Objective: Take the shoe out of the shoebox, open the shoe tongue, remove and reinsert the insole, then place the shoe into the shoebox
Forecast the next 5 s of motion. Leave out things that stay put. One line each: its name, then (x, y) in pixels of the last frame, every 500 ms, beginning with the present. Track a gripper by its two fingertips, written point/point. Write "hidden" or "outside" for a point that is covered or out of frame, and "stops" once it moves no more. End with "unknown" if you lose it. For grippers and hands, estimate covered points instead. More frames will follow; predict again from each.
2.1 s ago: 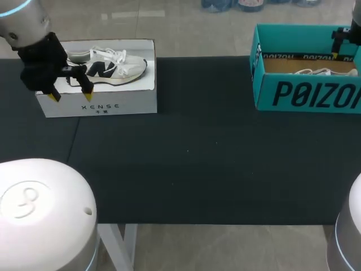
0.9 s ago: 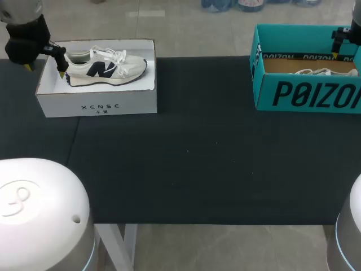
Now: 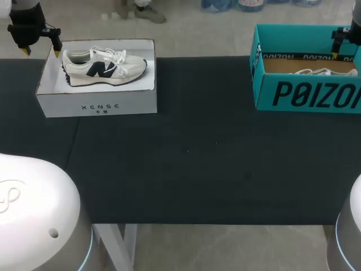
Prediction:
robot's left gripper: (56, 56)/(30, 54) (62, 56)/(37, 55) (68, 56)/(44, 56) (72, 58)/(48, 58) (74, 61)/(51, 60) (68, 61)/(57, 61) (73, 60)/(51, 60) (71, 58)/(53, 57) (66, 58)/(58, 57) (63, 58)/(61, 57) (64, 50)/(62, 50)

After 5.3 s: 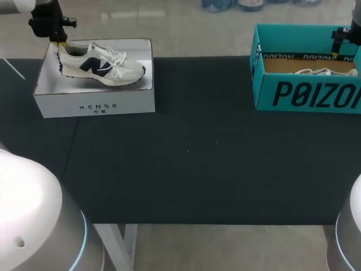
white sneaker with black logo: (100, 65) (100, 53) (106, 44) (143, 48) (182, 76) (197, 105) (206, 130) (212, 148) (216, 158) (217, 161) (217, 163)
robot's left gripper: (63, 47)/(61, 47) (55, 33)/(53, 33) (61, 23)/(59, 23) (99, 22)/(96, 22) (134, 55)/(131, 55) (149, 88)/(147, 89) (160, 115)/(158, 116) (170, 134)/(168, 134) (172, 144)/(170, 144) (176, 152)/(170, 153) (183, 132)/(154, 137)

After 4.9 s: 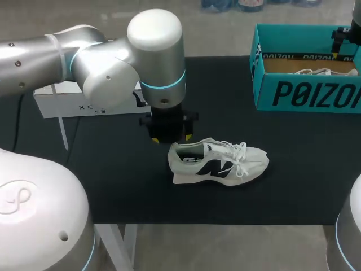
robot's left gripper: (184, 137)/(159, 140) (158, 131)/(128, 143) (129, 144)/(102, 162) (115, 148)/(94, 168) (116, 151)/(96, 173) (123, 152)/(110, 182) (120, 147)/(112, 178) (134, 154)/(130, 181) (151, 153)/(146, 179) (165, 151)/(161, 176) (174, 152)/(170, 175)

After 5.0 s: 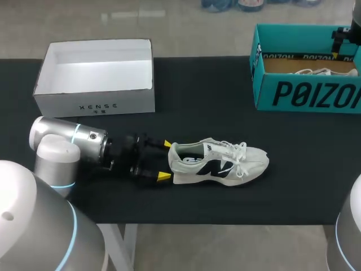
robot's left gripper: (174, 152)/(170, 175) (178, 155)/(174, 179) (179, 156)/(177, 179) (178, 157)/(177, 180) (181, 156)/(180, 180) (180, 160)/(181, 180) stops
robot's right gripper: (337, 56)/outside (337, 56)/outside (337, 56)/outside (337, 56)/outside (337, 56)/outside (337, 56)/outside (337, 56)/outside (337, 56)/outside (304, 78)/(335, 80) (292, 86)/(324, 87) (283, 99)/(315, 100)

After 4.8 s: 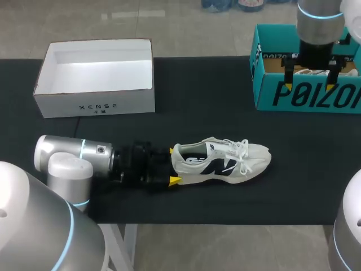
robot's right gripper: (292, 88)/(323, 89) (273, 116)/(305, 118) (248, 134)/(280, 133) (222, 143)/(253, 139) (205, 150)/(235, 143) (199, 153)/(227, 146) (210, 151)/(219, 149) (228, 139)/(229, 139) (245, 135)/(249, 135) (241, 138)/(244, 138) (245, 135)/(250, 135)

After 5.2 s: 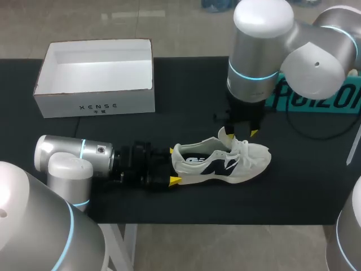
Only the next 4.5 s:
robot's right gripper: (233, 137)/(247, 134) (226, 165)/(251, 147) (237, 173)/(249, 147) (229, 181)/(225, 153) (214, 167)/(211, 162) (207, 155)/(207, 155) (216, 148)/(216, 148) (217, 150)/(217, 150) (215, 155)/(214, 151) (217, 158)/(216, 150)

